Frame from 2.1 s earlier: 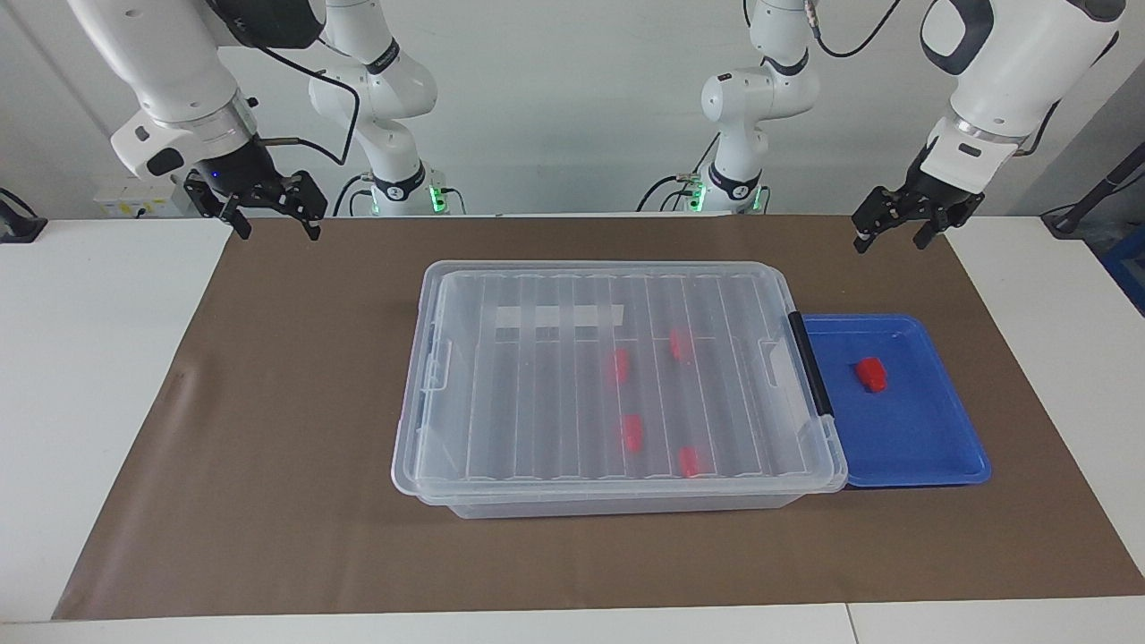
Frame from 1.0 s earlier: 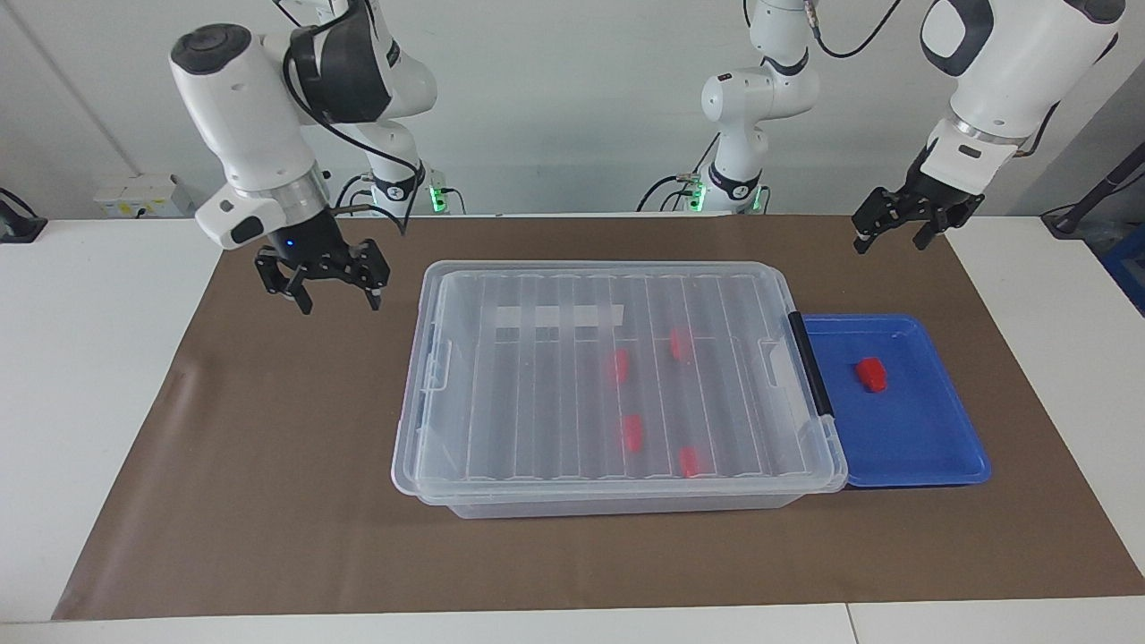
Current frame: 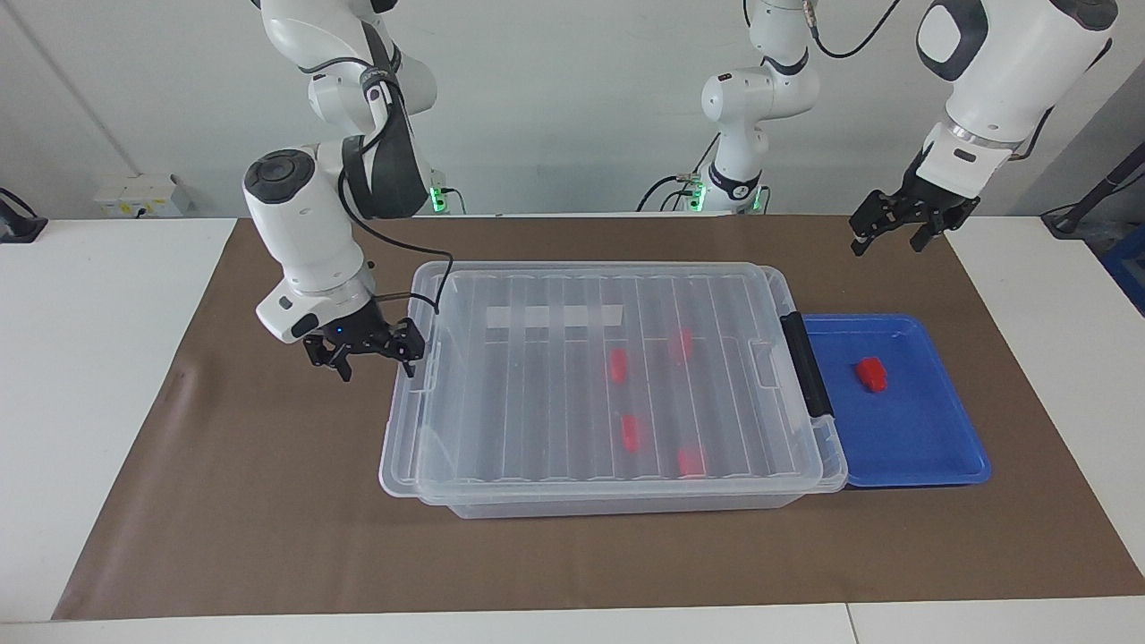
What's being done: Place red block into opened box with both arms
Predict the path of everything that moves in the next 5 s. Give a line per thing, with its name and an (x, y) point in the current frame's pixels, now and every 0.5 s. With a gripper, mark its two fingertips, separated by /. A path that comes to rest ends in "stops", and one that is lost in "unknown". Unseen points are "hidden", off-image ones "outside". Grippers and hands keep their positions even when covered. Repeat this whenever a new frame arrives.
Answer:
clear plastic box lid: (599, 376) (557, 376) (522, 376) (510, 376) (510, 376) (509, 376) (496, 376) (482, 376) (472, 376) stops
red block: (871, 374) (871, 374) (871, 374) (871, 374) (871, 374) (871, 374) (871, 374) (871, 374) (872, 375) (889, 347) (845, 334)
robot's left gripper: (862, 251)/(916, 246) (861, 255)/(915, 250) (854, 266)/(907, 261) (855, 274)/(907, 268) (859, 294)/(908, 287) (868, 342)/(914, 335) (852, 365)/(897, 359) (845, 374)/(885, 370) (860, 375)/(876, 373) (875, 343)/(894, 342) (825, 307)/(843, 301)
robot's right gripper: (351, 376)/(410, 373) (307, 376)/(366, 377) (267, 361)/(327, 367) (243, 356)/(303, 363) (264, 362)/(324, 366) (266, 364)/(325, 368) (246, 363)/(308, 368) (234, 359)/(298, 365) (223, 354)/(288, 361) (234, 321)/(300, 327) (235, 248)/(297, 258)

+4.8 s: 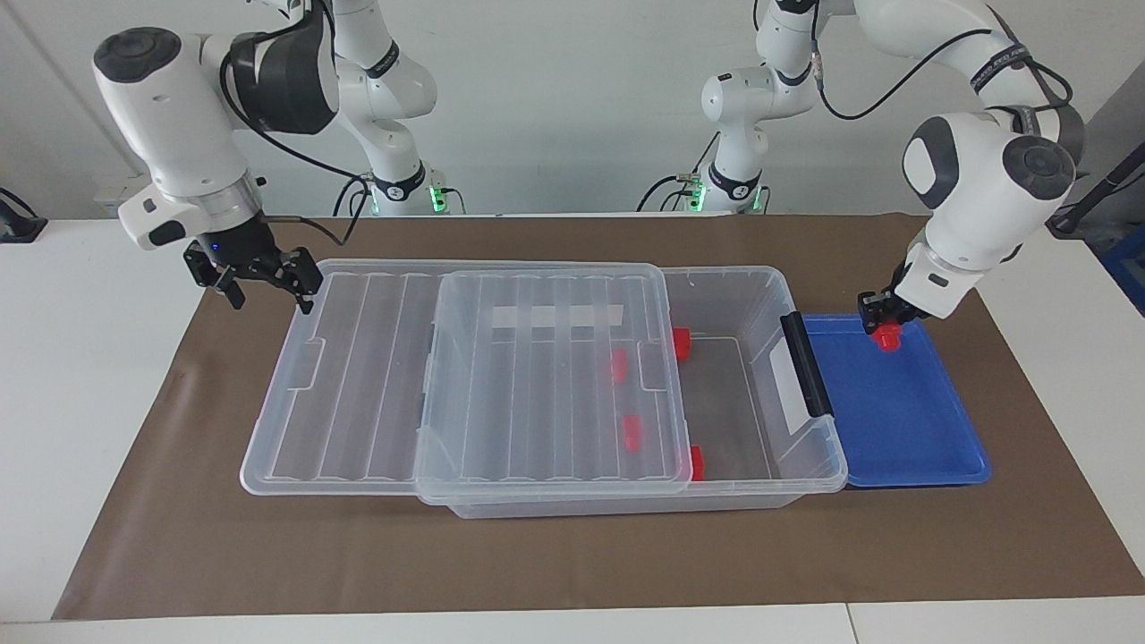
red block: (886, 334) (780, 333) (739, 353) (737, 370) (731, 392) (726, 404) stops
robot's left gripper: (858, 310)/(878, 306) (766, 326)/(783, 319) (724, 352)/(741, 346) (721, 370)/(737, 365) (717, 396)/(733, 391) (713, 407)/(729, 402) (709, 407)/(736, 400) (706, 412)/(743, 391) (712, 418)/(735, 386) (713, 417)/(729, 381) (717, 400)/(733, 363)
robot's right gripper: (241, 270)/(303, 278) (237, 248)/(299, 258) (236, 250)/(298, 258) (235, 253)/(298, 260) (236, 253)/(299, 260) (236, 253)/(299, 260) (236, 253)/(299, 260) (244, 261)/(292, 262) (269, 266)/(269, 266) stops

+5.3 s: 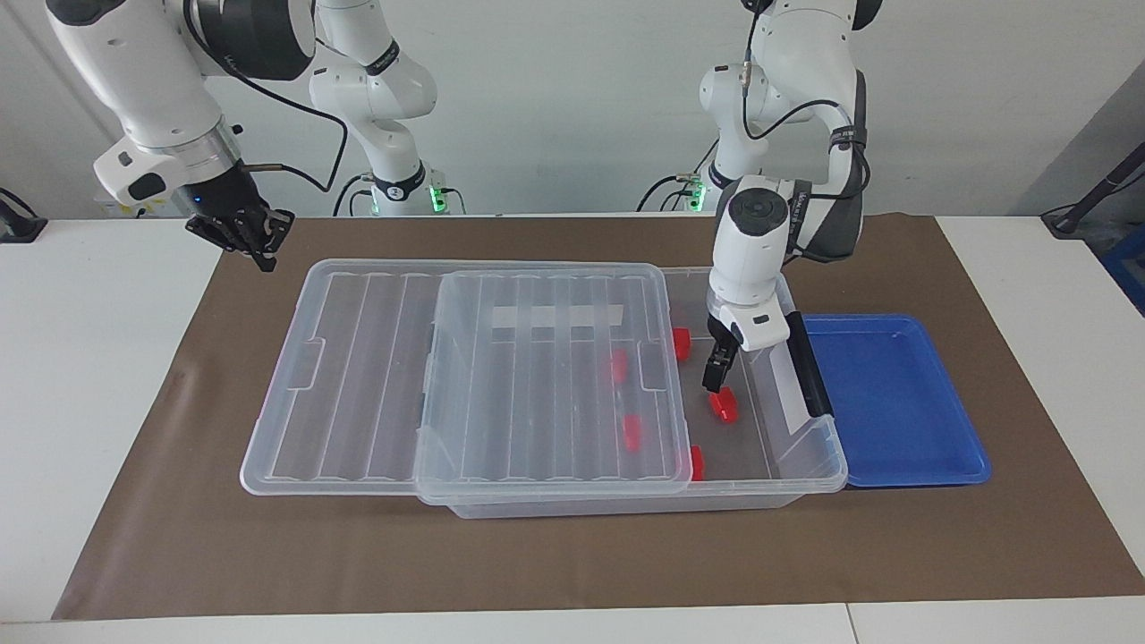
clear plastic box lid: (472, 376) (472, 376) (472, 376) (499, 376) (546, 376) (581, 376) (594, 376) (598, 376) (608, 376) stops
robot's left gripper: (717, 385)/(733, 347) (738, 345)/(759, 306) (840, 301)/(886, 277) (880, 249)/(938, 239) (859, 200)/(917, 196) (852, 197)/(909, 194) (859, 231)/(915, 229) (865, 246)/(921, 243) (844, 252)/(903, 252) (856, 257)/(917, 256) (858, 257)/(919, 255)
robot's right gripper: (267, 267)/(268, 267) (234, 307)/(235, 307) (240, 384)/(241, 384) (289, 395)/(290, 395) (341, 395)/(342, 395) (383, 391)/(384, 391) (390, 392)/(391, 391) (394, 391)/(394, 391) (405, 389)/(405, 388) (365, 391)/(396, 386) (276, 333)/(341, 330)

